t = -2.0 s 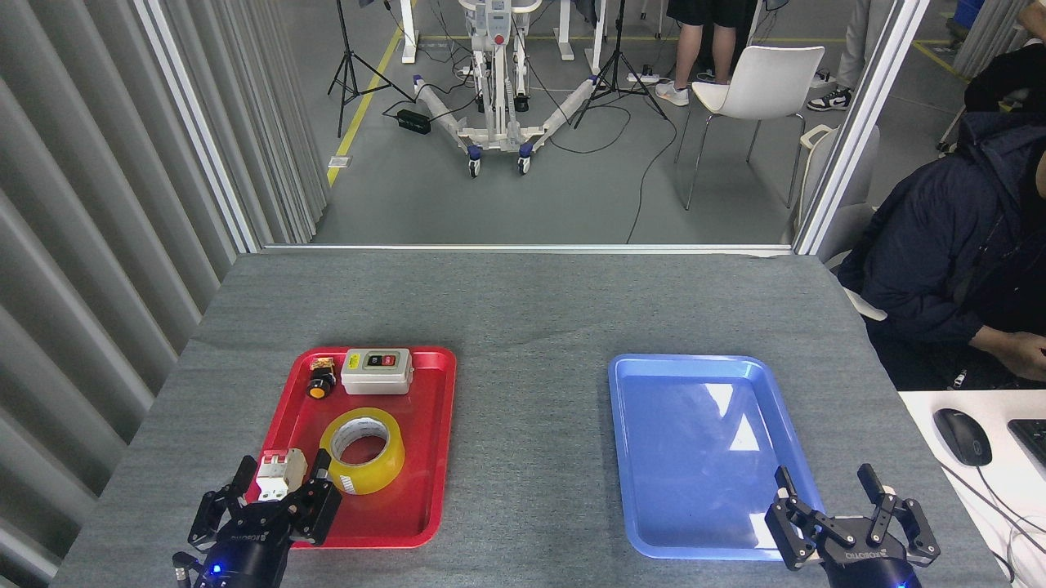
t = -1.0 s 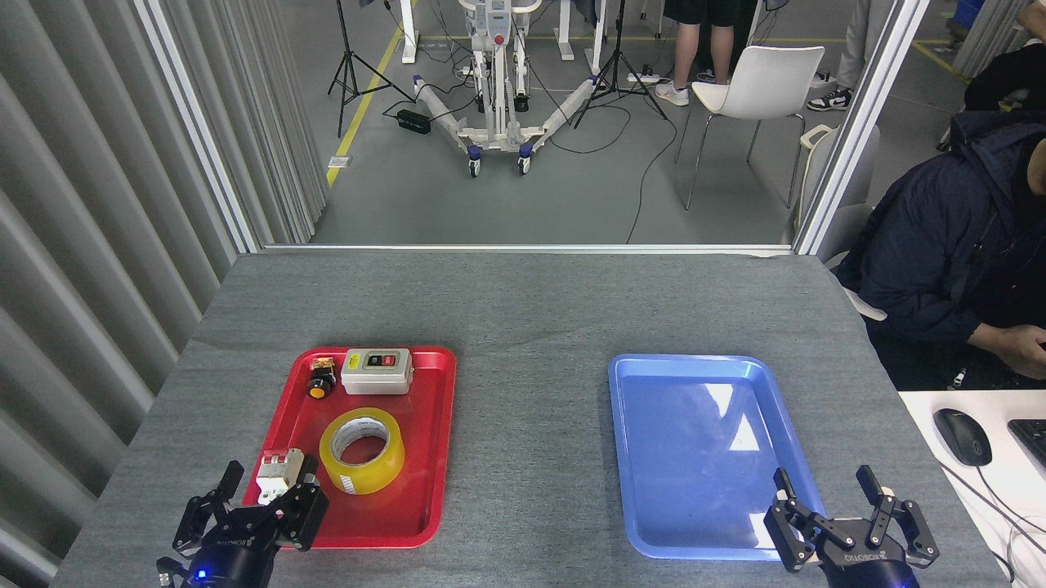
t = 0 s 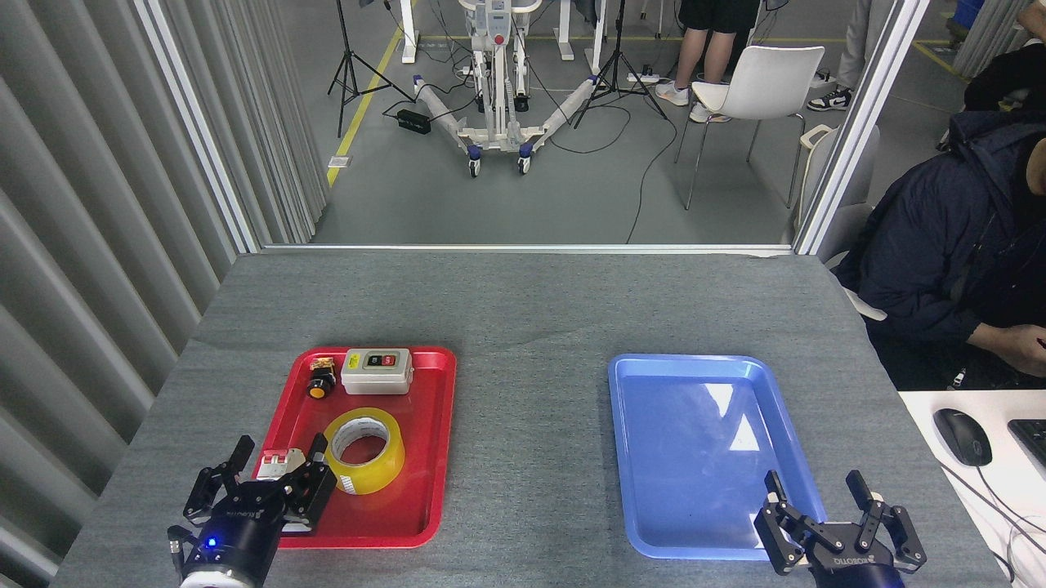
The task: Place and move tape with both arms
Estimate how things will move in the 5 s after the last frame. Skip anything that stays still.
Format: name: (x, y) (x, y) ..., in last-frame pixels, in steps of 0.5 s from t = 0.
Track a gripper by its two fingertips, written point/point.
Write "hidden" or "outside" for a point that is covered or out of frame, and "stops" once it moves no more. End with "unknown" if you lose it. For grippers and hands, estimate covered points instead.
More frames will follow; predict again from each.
robot's left gripper: (249, 436)/(317, 433) (287, 401)/(351, 406) (308, 389)/(367, 398) (315, 400)/(373, 407) (303, 420)/(360, 426) (308, 435)/(364, 445) (317, 420)/(369, 430) (326, 424)/(372, 435) (330, 426)/(370, 436) (333, 421)/(365, 428) (339, 422)/(363, 428)
robot's right gripper: (848, 473)/(772, 474) (847, 473)/(771, 473) (842, 473)/(767, 472) (841, 475)/(766, 474) (842, 475)/(766, 474) (837, 476)/(762, 476) (838, 478)/(763, 478) (835, 483)/(761, 482) stops

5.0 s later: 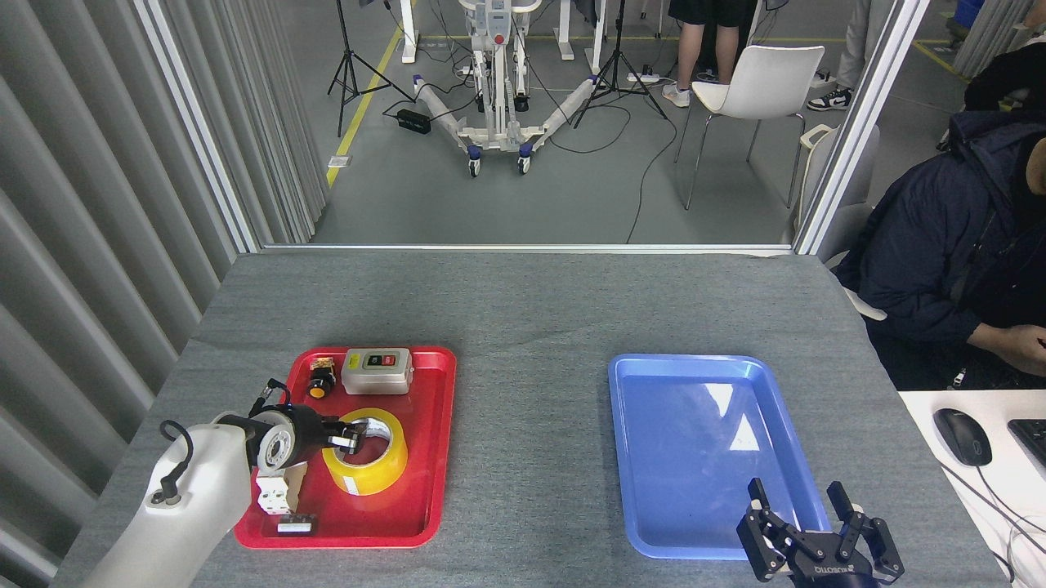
yellow tape roll: (364, 451) (367, 452) (372, 443) (376, 403) (382, 345) (423, 495) (487, 546) (531, 549) (540, 552) (538, 545) (535, 541)
robot's left gripper: (339, 422)/(363, 428) (342, 425)/(355, 428) (348, 431)/(348, 431) (347, 382)/(347, 382) (352, 338)/(352, 338) (401, 473)/(401, 473) (466, 530)/(466, 530) (512, 537)/(512, 537) (522, 539)/(522, 539) (519, 535)/(519, 535) (517, 531)/(517, 531)
robot's right gripper: (829, 484)/(755, 482) (827, 486)/(753, 484) (830, 497)/(756, 495) (832, 499)/(758, 497) (846, 482)/(770, 481) (863, 480)/(786, 478) (840, 498)/(772, 504) (799, 542)/(778, 549) (756, 557)/(757, 576) (729, 534)/(719, 551) (621, 561)/(634, 580)

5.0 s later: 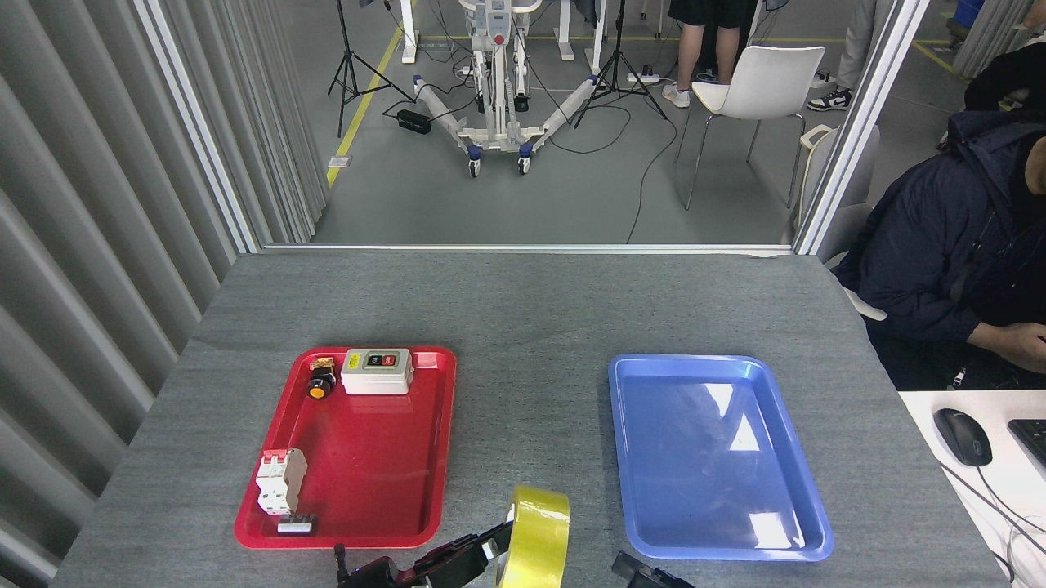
yellow tape roll: (534, 541) (533, 537) (530, 537) (525, 536) (521, 536) (521, 536) (523, 536) (527, 533) (565, 510) (679, 433) (728, 430)
robot's left gripper: (517, 530)/(517, 530) (515, 528)/(515, 528) (514, 527)/(514, 527) (509, 525)/(509, 525) (505, 523)/(505, 523) (504, 523)/(504, 523) (499, 524)/(503, 526) (470, 501)/(473, 503) (423, 453)/(436, 456) (335, 367)/(391, 379) (325, 371)/(389, 391)
robot's right gripper: (618, 560)/(632, 581) (581, 535)/(596, 552) (552, 532)/(557, 539) (540, 538)/(544, 544) (537, 540)/(539, 544) (537, 542)/(538, 544) (538, 541)/(538, 543) (542, 541)/(543, 543) (559, 527)/(560, 528) (675, 418)/(674, 418) (708, 420)/(706, 420)

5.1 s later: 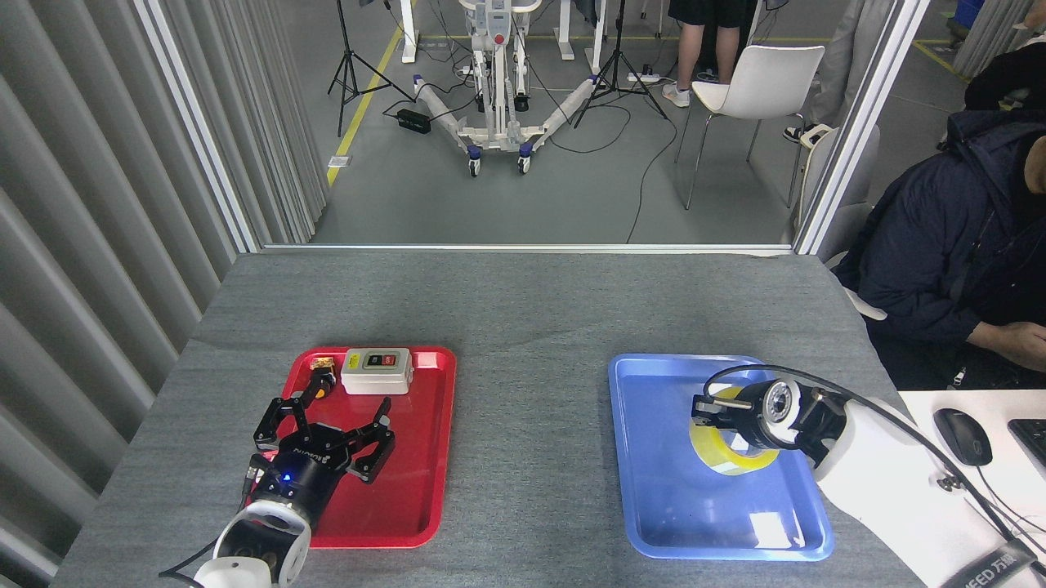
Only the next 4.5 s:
yellow tape roll: (734, 431) (724, 441) (719, 447) (717, 451) stops
robot's left gripper: (322, 376)/(386, 395) (295, 384)/(362, 394) (285, 396)/(352, 402) (287, 397)/(354, 404) (286, 407)/(352, 413) (285, 410)/(351, 416) (284, 410)/(351, 416) (283, 411)/(349, 416) (274, 419)/(340, 421) (272, 422)/(338, 423)
robot's right gripper: (709, 421)/(707, 421) (695, 427)/(693, 426) (698, 436)/(683, 431) (710, 441)/(674, 429) (706, 397)/(651, 388) (766, 320)/(708, 322) (808, 409)/(741, 407) (848, 459)/(776, 450) (853, 463)/(780, 461) (859, 457)/(785, 457)

